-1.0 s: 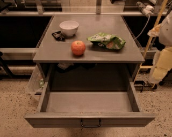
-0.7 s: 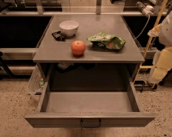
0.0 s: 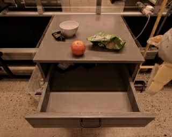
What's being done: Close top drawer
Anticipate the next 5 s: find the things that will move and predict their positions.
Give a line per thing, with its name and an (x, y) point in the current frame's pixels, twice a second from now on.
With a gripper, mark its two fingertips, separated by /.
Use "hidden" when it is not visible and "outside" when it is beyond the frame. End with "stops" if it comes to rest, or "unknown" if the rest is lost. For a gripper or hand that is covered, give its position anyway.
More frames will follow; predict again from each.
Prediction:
grey drawer with black handle: (90, 96) (90, 96) (90, 96) (90, 96) (90, 96) (90, 96) (90, 96) (90, 96) (90, 92) (89, 83) (89, 78)
robot gripper: (148, 41)/(149, 92) (140, 60)/(138, 110) (137, 66)/(134, 114) (136, 70)/(132, 116) (133, 79)/(130, 124) (128, 85)/(125, 129) (122, 86)/(120, 127) (117, 86)/(116, 123) (114, 85)/(114, 113) (113, 83)/(112, 94) (111, 82)/(111, 84)

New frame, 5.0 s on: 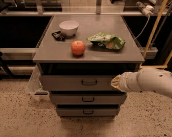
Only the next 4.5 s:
robot gripper: (111, 82)/(111, 84) (115, 82)/(115, 85) (116, 81)/(116, 84) (116, 80)/(116, 83) (120, 79)/(120, 87) (125, 77)/(125, 93) (127, 75)/(128, 98) (135, 69)/(135, 97) (148, 60)/(149, 93) (156, 58)/(161, 93)

